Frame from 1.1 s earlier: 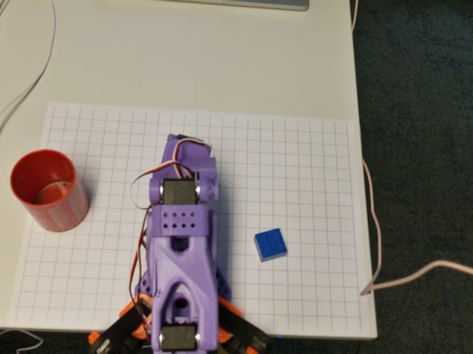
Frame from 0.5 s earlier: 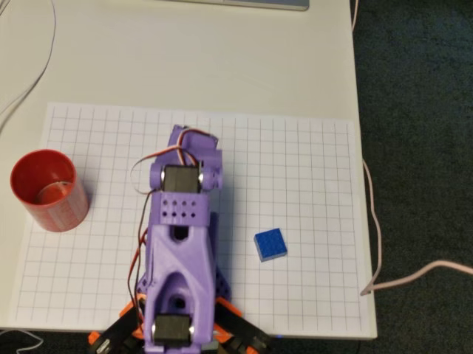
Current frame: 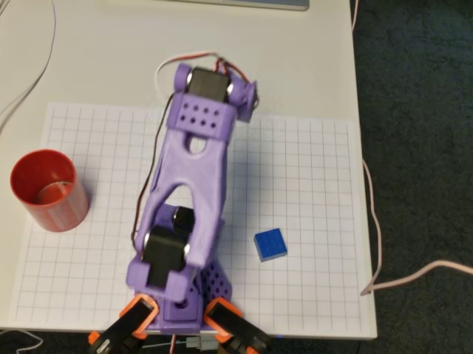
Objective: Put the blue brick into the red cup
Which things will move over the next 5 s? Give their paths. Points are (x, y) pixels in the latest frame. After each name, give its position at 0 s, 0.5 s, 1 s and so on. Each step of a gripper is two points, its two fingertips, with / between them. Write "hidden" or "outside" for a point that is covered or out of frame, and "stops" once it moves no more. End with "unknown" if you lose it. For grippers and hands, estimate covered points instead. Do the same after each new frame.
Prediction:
blue brick: (271, 245) (271, 245) (271, 245) (271, 245) (271, 245) (271, 244) (277, 244) (295, 189) hidden hidden hidden
gripper: (221, 121)/(221, 121) (270, 169)/(270, 169) (264, 217)/(264, 217) (250, 224)/(303, 243) (246, 233)/(313, 265) (245, 242)/(306, 272) (256, 242)/(273, 251) (303, 207)/(323, 213) (201, 81)/(218, 68) (35, 160)/(36, 138) (28, 191)/(24, 167)

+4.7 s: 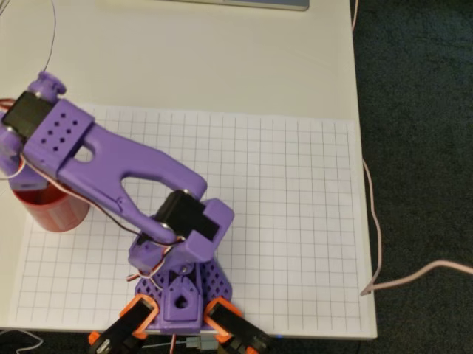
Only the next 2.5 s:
gripper: (27, 176)/(26, 154) (28, 189)/(24, 166) (30, 185)/(20, 135) (73, 110)/(73, 110) (203, 64)/(203, 64) (167, 123)/(167, 123)

